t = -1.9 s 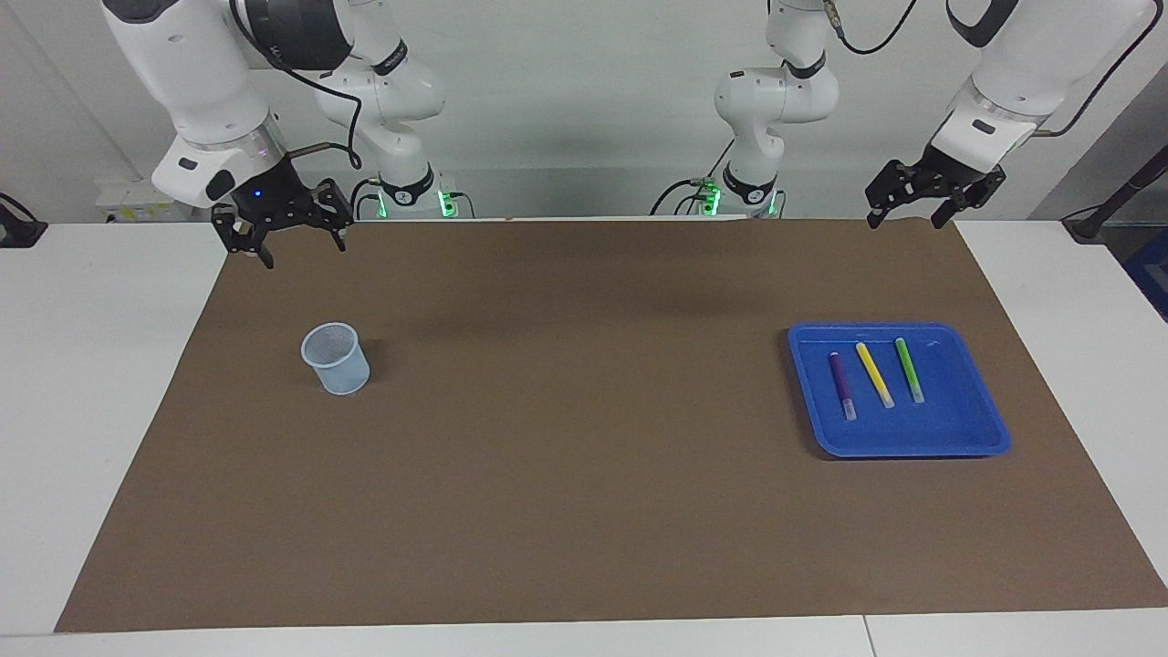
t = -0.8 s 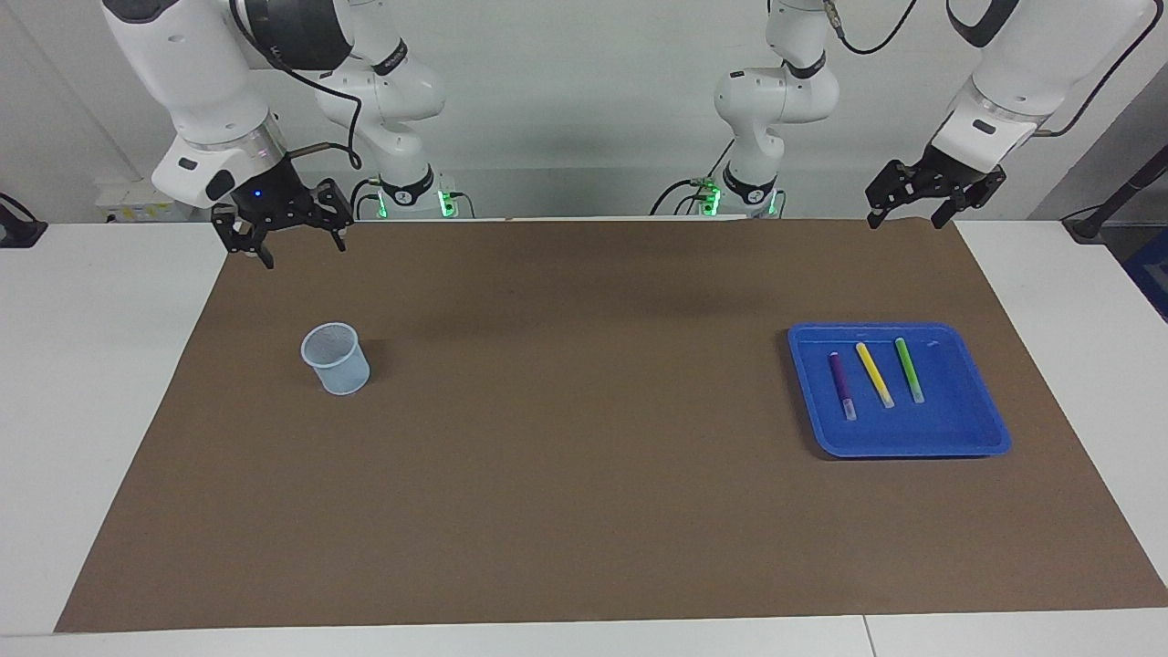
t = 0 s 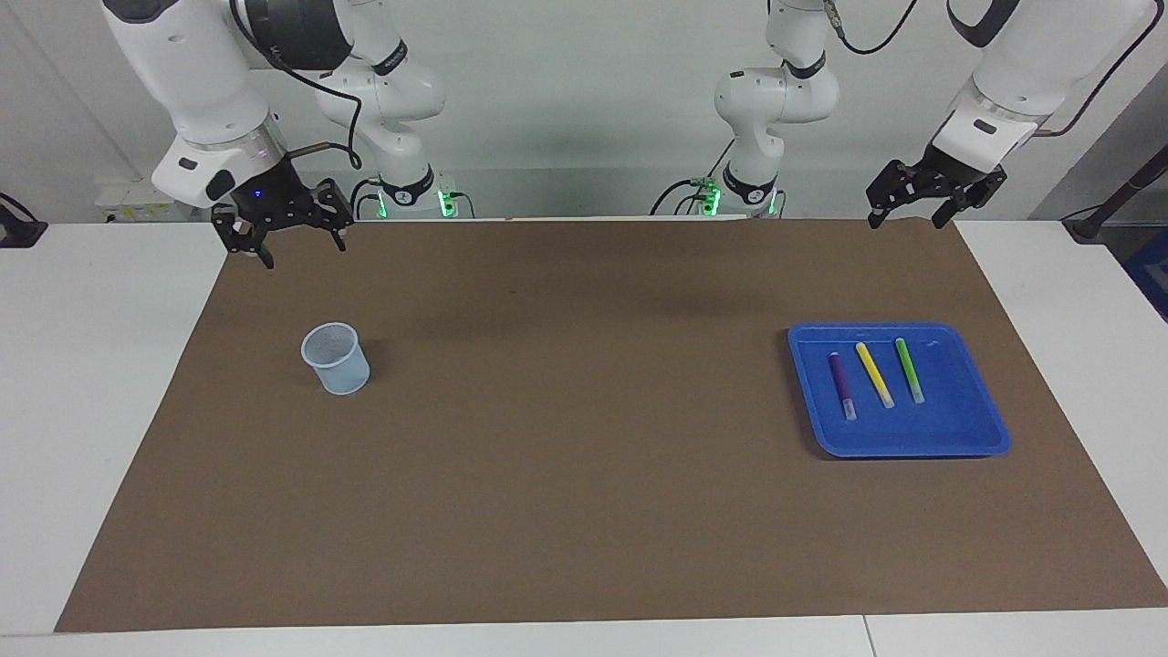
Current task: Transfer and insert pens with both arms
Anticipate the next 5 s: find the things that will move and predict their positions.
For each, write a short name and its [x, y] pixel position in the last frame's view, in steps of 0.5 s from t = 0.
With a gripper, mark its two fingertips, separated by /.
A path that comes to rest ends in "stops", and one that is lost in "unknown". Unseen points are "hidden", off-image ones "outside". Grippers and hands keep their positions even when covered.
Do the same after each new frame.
robot's left gripper: [877, 223]/[936, 222] [887, 223]/[945, 221] [901, 234]/[957, 229] [883, 269]/[935, 264] [863, 298]/[912, 293] [844, 333]/[893, 329] [836, 359]/[883, 354] [827, 385]/[872, 380] [828, 394]/[862, 390] [839, 395]/[847, 395] [839, 395]/[847, 394]

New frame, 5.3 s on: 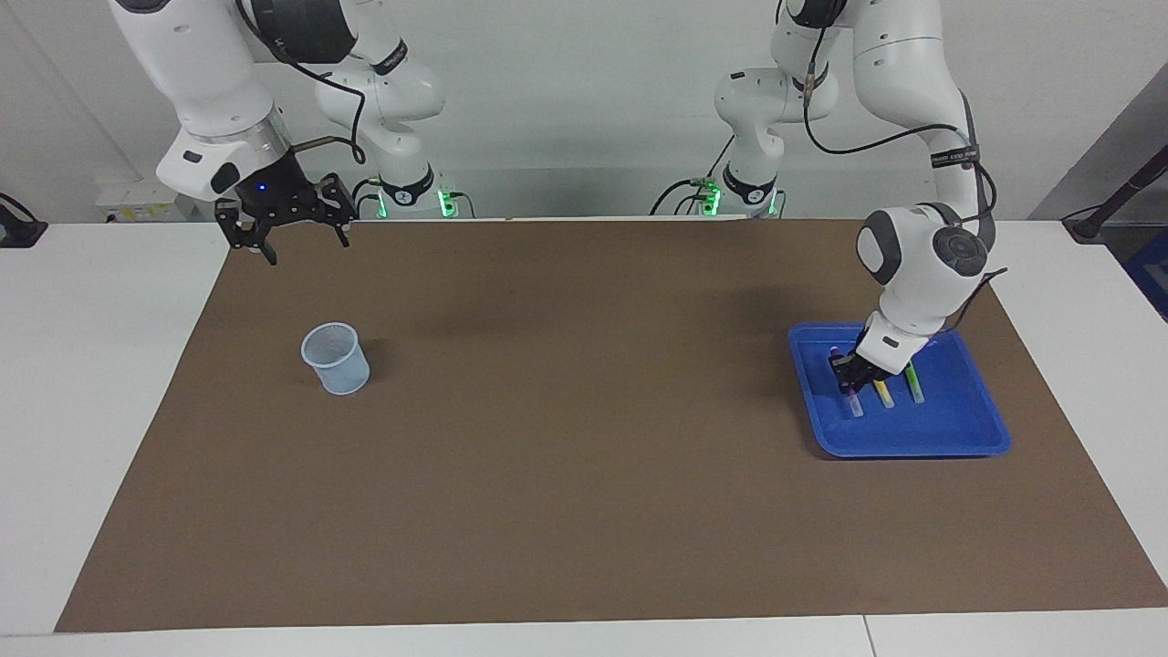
purple pen: [847, 381] [845, 370] [824, 346] [794, 321] [772, 295] [714, 267] [701, 262] [693, 257] stops
robot's left gripper: [846, 390]/[854, 389] [846, 380]/[854, 378] [828, 356]/[832, 352] [797, 331]/[799, 325] [771, 295]/[771, 289] [718, 278]/[716, 272] [704, 271]/[701, 265] stops
robot's right gripper: [277, 259]/[344, 243] [276, 251]/[343, 234] [319, 247]/[379, 226] [421, 234]/[476, 218] [498, 233]/[545, 219] [595, 231]/[641, 219] [644, 239]/[686, 230] [659, 247]/[696, 240] [665, 255]/[689, 250] [674, 255]/[684, 253] [675, 255]/[683, 254]

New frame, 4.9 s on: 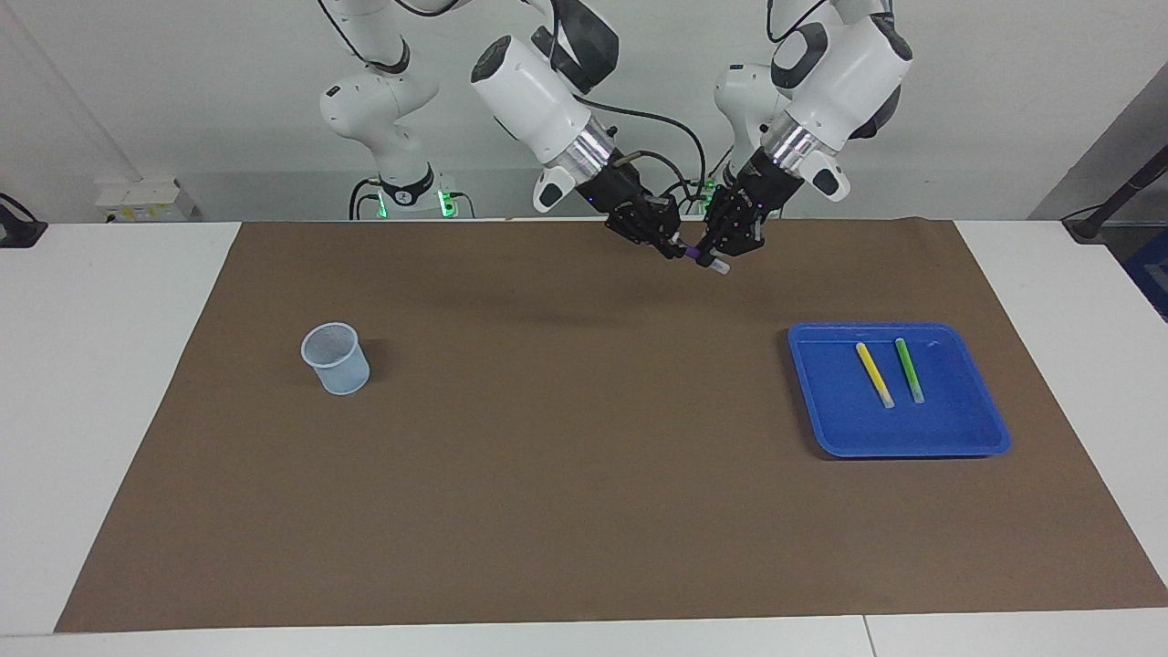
purple pen: [694, 254] [688, 254] [630, 260] [473, 274] [364, 293] [342, 325] [335, 351] [338, 369] stops
robot's left gripper: [703, 265]/[699, 258] [702, 268]/[695, 252] [709, 268]/[695, 233] [742, 252]/[752, 228] [782, 233]/[808, 217] [817, 223]/[859, 218] [853, 227]/[904, 227] [870, 226]/[922, 228] [873, 239]/[927, 241] [871, 261]/[924, 265] [878, 292]/[930, 296]
robot's right gripper: [675, 255]/[683, 254] [676, 255]/[684, 253] [618, 276]/[628, 273] [472, 281]/[481, 276] [351, 315]/[360, 309] [352, 333]/[360, 326] [334, 341]/[346, 331] [330, 346]/[372, 310] [433, 308]/[480, 275] [510, 256]/[561, 235] [548, 236]/[599, 221]

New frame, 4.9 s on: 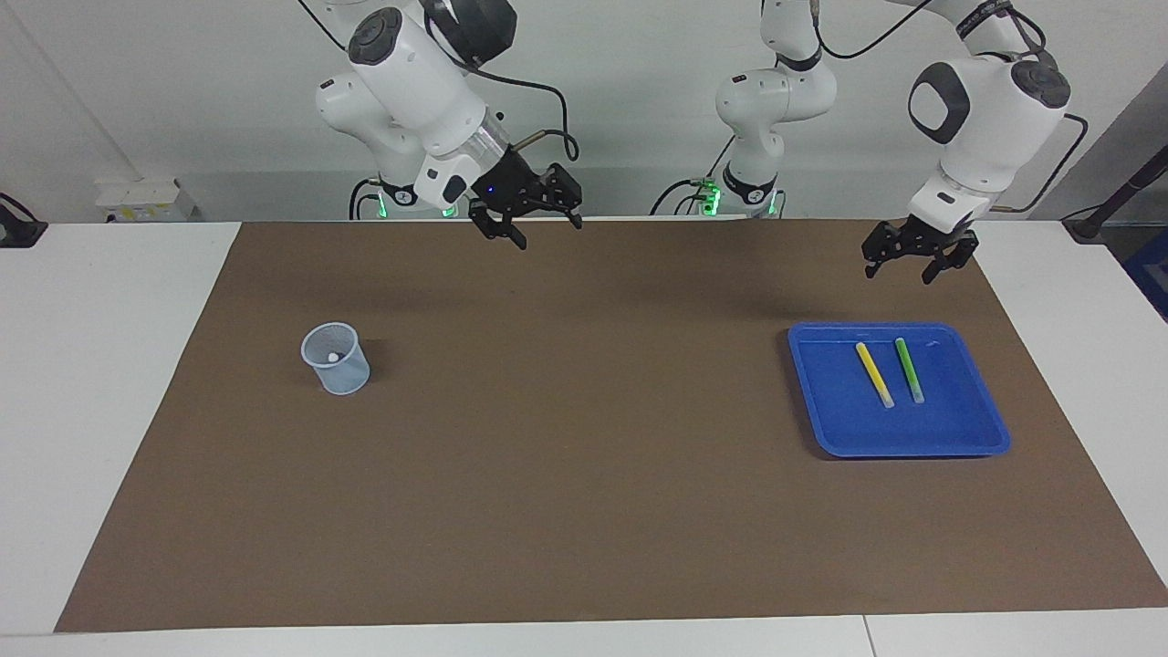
yellow pen: [874, 374] [874, 374] [874, 374] [877, 375] [882, 376] [883, 375] [881, 366] [867, 341] [828, 310] [795, 289] [765, 262]
robot's left gripper: [875, 288]/[928, 292] [883, 326]/[934, 329] [872, 356]/[922, 360] [863, 375]/[903, 378] [877, 379]/[894, 380] [881, 380]/[889, 380] [878, 369]/[886, 368] [868, 339]/[874, 336] [823, 317]/[827, 313] [794, 291]/[795, 285] [756, 263]/[755, 256]
robot's right gripper: [545, 237]/[596, 221] [548, 238]/[598, 223] [552, 234]/[602, 223] [553, 234]/[603, 223] [553, 234]/[603, 223] [553, 234]/[603, 223] [553, 233]/[603, 222] [553, 233]/[603, 222] [553, 233]/[603, 222] [553, 233]/[603, 222] [572, 232]/[622, 217]

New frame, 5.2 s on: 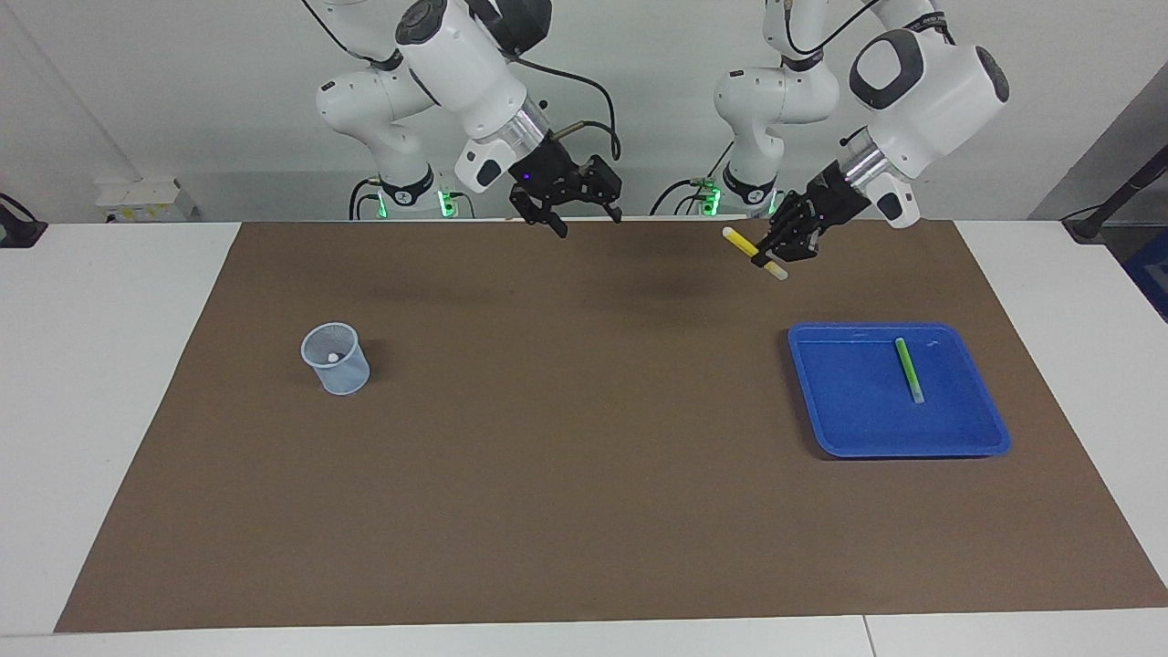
yellow pen: [756, 254] [717, 235] [701, 232] [696, 230] [694, 227] [694, 226] [693, 226] [692, 226] [692, 226] [671, 232] [568, 247]
robot's left gripper: [749, 257]/[747, 250] [714, 244]/[711, 237] [700, 242]/[697, 235] [701, 240]/[697, 234] [699, 238]/[695, 231] [699, 237]/[696, 230] [698, 237]/[694, 230] [696, 237]/[693, 230] [697, 237]/[693, 229] [710, 243]/[692, 209] [713, 233]/[711, 204]
robot's right gripper: [585, 226]/[635, 209] [638, 212]/[686, 191] [646, 218]/[694, 198] [650, 226]/[694, 211] [652, 225]/[695, 210] [664, 225]/[689, 217] [670, 224]/[685, 219] [674, 222]/[684, 219] [673, 223]/[683, 220] [625, 237]/[635, 234] [517, 260]/[527, 254]

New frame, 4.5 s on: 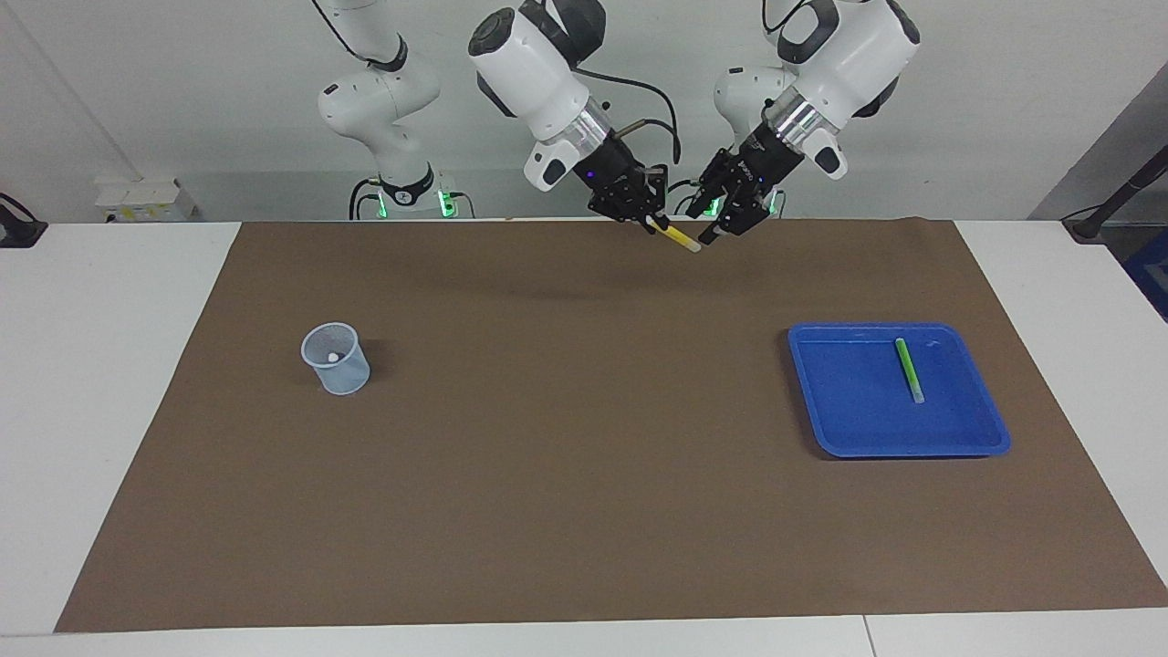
yellow pen: [670, 232] [564, 248] [454, 272] [340, 330] [341, 336] [341, 360] stops
robot's left gripper: [711, 243]/[692, 208] [714, 233]/[713, 204] [761, 221]/[781, 206] [798, 218]/[837, 218] [816, 220]/[862, 225] [842, 237]/[892, 245] [859, 285]/[908, 293] [871, 331]/[919, 337] [867, 357]/[914, 364] [881, 360]/[926, 365] [882, 368]/[921, 372]
robot's right gripper: [622, 238]/[632, 234] [512, 261]/[522, 256] [397, 286]/[405, 279] [340, 323]/[347, 315] [343, 329]/[350, 321] [332, 336]/[353, 313] [337, 333]/[371, 297] [333, 298]/[378, 260] [378, 269]/[428, 237] [431, 252]/[484, 227] [488, 240]/[541, 223]

